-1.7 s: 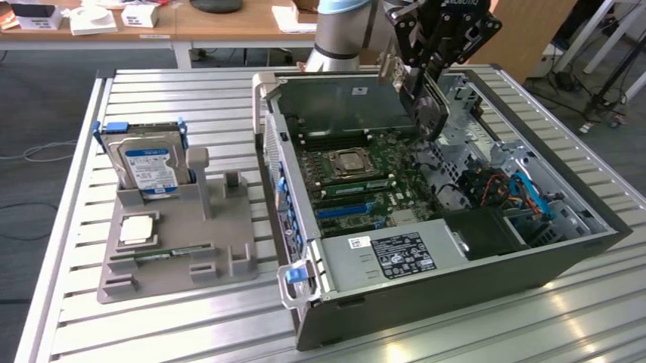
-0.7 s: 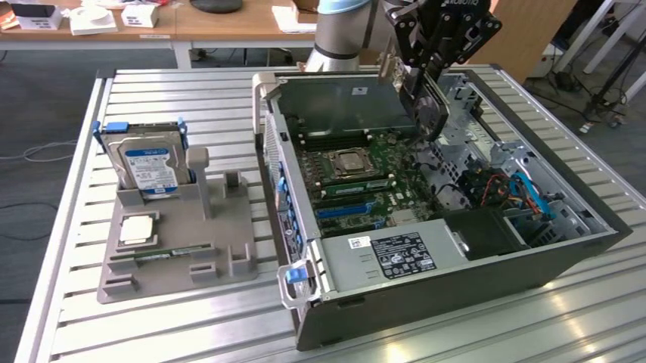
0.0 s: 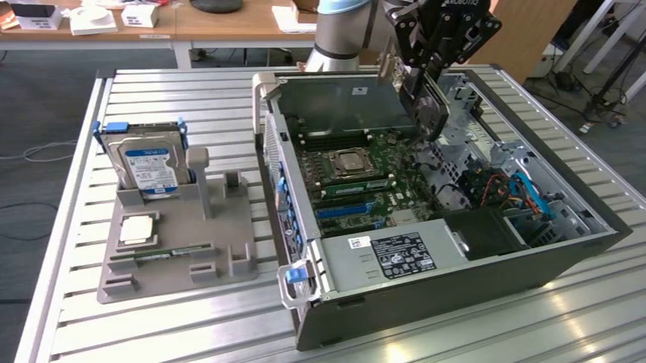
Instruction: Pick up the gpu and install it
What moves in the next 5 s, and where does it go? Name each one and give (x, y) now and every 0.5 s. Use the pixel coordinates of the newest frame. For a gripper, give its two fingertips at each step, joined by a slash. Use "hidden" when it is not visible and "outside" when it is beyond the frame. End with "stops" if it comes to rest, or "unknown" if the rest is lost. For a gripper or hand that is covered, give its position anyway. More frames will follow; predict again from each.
green graphics card with black fan: (417, 95) (416, 94) (415, 92) (413, 92) (412, 91) (410, 90) (409, 89) stops

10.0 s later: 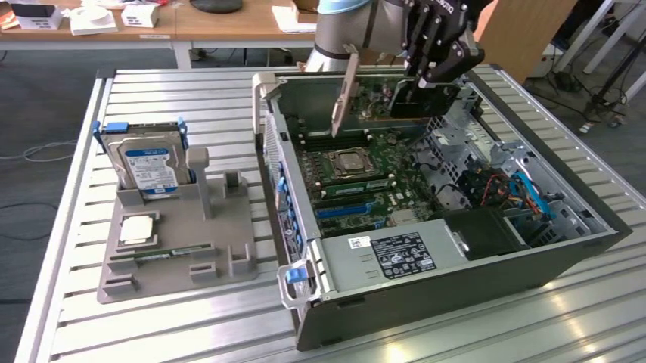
green graphics card with black fan: (396, 98) (396, 99) (396, 100) (397, 101) (397, 101) (397, 102) (396, 104) (395, 107) (394, 110) (392, 114) (391, 118)
black two-finger gripper: (418, 93)/(416, 88) (419, 93)/(417, 88) (419, 94)/(417, 89) (420, 95)/(418, 90) (420, 95)/(418, 90) (419, 96)/(417, 91) (418, 98)/(416, 93) (416, 101)/(414, 96) (415, 105)/(413, 100) (413, 109)/(411, 104) (411, 113)/(409, 108)

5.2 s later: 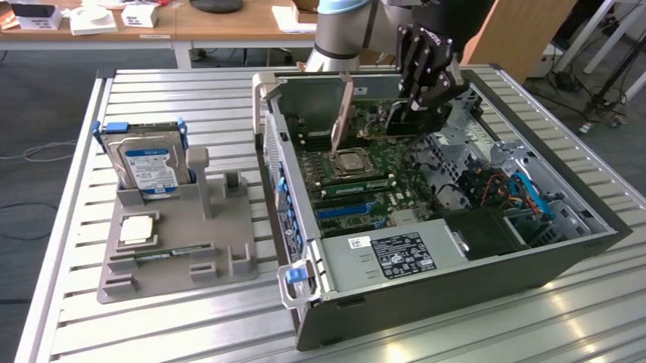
green graphics card with black fan: (391, 119) (390, 121) (389, 123) (389, 124) (388, 125) (387, 126) (387, 127) stops
black two-finger gripper: (411, 114)/(409, 109) (410, 116)/(408, 111) (409, 118)/(407, 113) (409, 120)/(407, 115) (408, 121)/(406, 116) (408, 122)/(406, 117) (407, 123)/(405, 118) stops

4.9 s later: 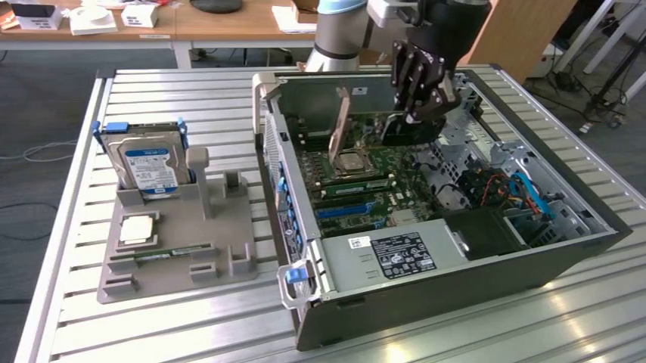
green graphics card with black fan: (386, 131) (384, 134) (384, 136) (383, 138) (383, 141) (382, 143) (381, 146) (381, 149) (380, 151) (378, 154) (378, 158)
black two-finger gripper: (406, 127)/(404, 122) (405, 130)/(403, 124) (404, 132)/(402, 127) (403, 135)/(401, 130) (402, 138)/(400, 133) (401, 140)/(399, 135) (399, 143)/(397, 138) (398, 146)/(396, 141) (397, 149)/(395, 143) (396, 152)/(394, 147) (394, 157)/(392, 152)

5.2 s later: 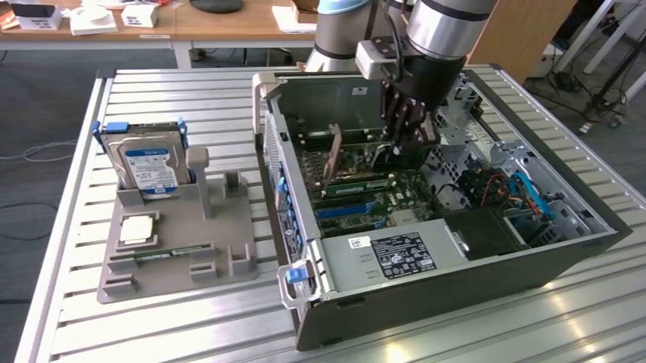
green graphics card with black fan: (378, 159) (376, 163) (375, 166) (375, 166) (372, 166) (370, 166) (367, 167) (365, 167) (363, 168) stops
black two-finger gripper: (394, 158)/(392, 153) (392, 162)/(390, 157) (390, 166)/(388, 160) (390, 166)/(388, 161) (388, 167)/(386, 162) (385, 168)/(383, 162) (382, 168)/(380, 163) (378, 169)/(376, 164) (376, 170)/(374, 165) (375, 173)/(373, 168) (374, 175)/(372, 170)

